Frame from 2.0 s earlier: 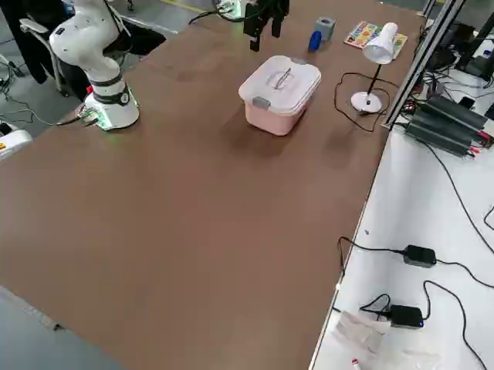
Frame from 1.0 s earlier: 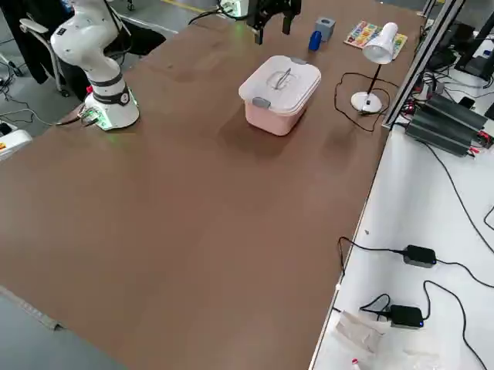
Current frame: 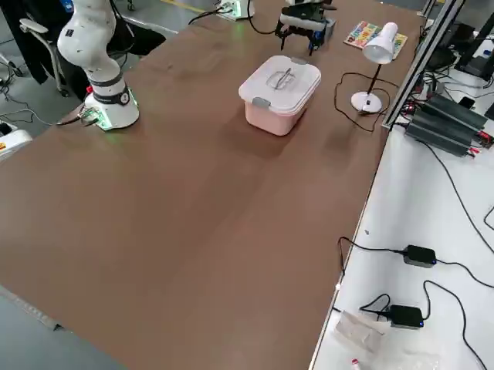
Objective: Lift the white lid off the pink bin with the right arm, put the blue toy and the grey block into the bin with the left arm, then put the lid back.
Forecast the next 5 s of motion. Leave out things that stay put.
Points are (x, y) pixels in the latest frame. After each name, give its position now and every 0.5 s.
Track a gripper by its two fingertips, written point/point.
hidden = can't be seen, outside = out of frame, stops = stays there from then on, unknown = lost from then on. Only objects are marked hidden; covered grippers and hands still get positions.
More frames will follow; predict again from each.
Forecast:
blue toy: (315, 41) (315, 41) (315, 41) (316, 39) (323, 29) (329, 18) (334, 10) stops
left gripper: (282, 49)/(310, 55) (279, 65)/(304, 73) (278, 69)/(302, 77) (277, 72)/(301, 80) (277, 74)/(300, 82) (277, 76)/(300, 83) (278, 78)/(298, 85) (284, 82)/(292, 84) (287, 83)/(290, 84) (287, 82)/(290, 83) (288, 75)/(291, 76)
right gripper: outside (312, 25)/(327, 30) (312, 31)/(323, 35) (314, 34)/(322, 37) (320, 24)/(328, 27) (326, 14)/(334, 17) (331, 5)/(339, 9) stops

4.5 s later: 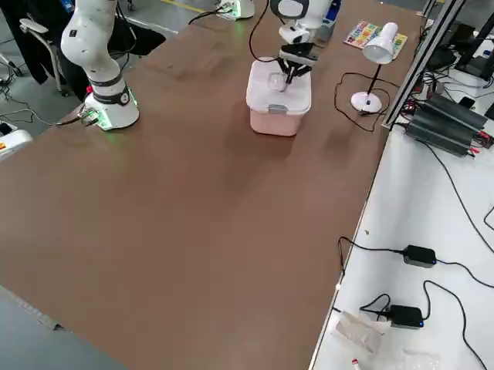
white lid with grey latches: (279, 85) (279, 77) (280, 69) (276, 75) (270, 86) (266, 92) (265, 94) stops
left gripper: (287, 82)/(290, 83) (288, 75)/(291, 76) (289, 67)/(292, 68) (286, 74)/(289, 75) (281, 85)/(284, 85) (277, 92)/(281, 92) (276, 94)/(280, 94) stops
right gripper: (330, 6)/(338, 9) (329, 3)/(338, 6) (329, 1)/(337, 3) (314, 15)/(323, 18) (295, 35)/(304, 38) (288, 41)/(300, 44) (300, 27)/(315, 32) (309, 19)/(326, 25) (315, 22)/(331, 26) stops

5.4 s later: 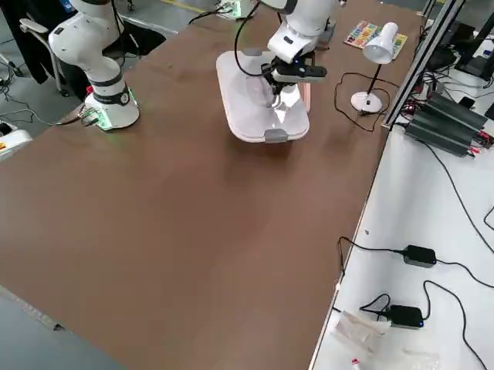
white lid with grey latches: (262, 95) (262, 94) (261, 94) (261, 94) (261, 94) (261, 94) (264, 91) (267, 89) (277, 80) (283, 75) (280, 79)
grey block: (324, 29) (327, 23) (329, 18) hidden hidden hidden hidden hidden hidden hidden hidden
left gripper: (274, 94)/(278, 95) (273, 94)/(277, 95) (272, 94)/(276, 95) (272, 94)/(276, 95) (272, 94)/(276, 95) (273, 94)/(277, 94) (275, 91)/(279, 92) (277, 88)/(281, 89) (287, 79)/(291, 79) (293, 74)/(296, 74) (289, 78)/(292, 79)
right gripper: (317, 25)/(330, 29) (320, 18)/(333, 22) (319, 16)/(332, 19) (307, 28)/(320, 32) (294, 40)/(308, 44) (285, 48)/(299, 52) (287, 39)/(303, 43) (290, 29)/(308, 33) outside outside outside

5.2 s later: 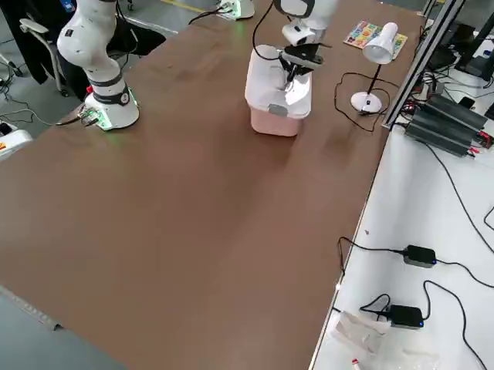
left gripper: (288, 80)/(291, 81) (287, 81)/(291, 82) (287, 83)/(290, 83) (286, 84)/(290, 85) (286, 85)/(290, 86) (285, 85)/(291, 87) (284, 84)/(294, 87) (284, 81)/(300, 85) (286, 78)/(307, 80) (277, 91)/(296, 86) (266, 107)/(282, 95)

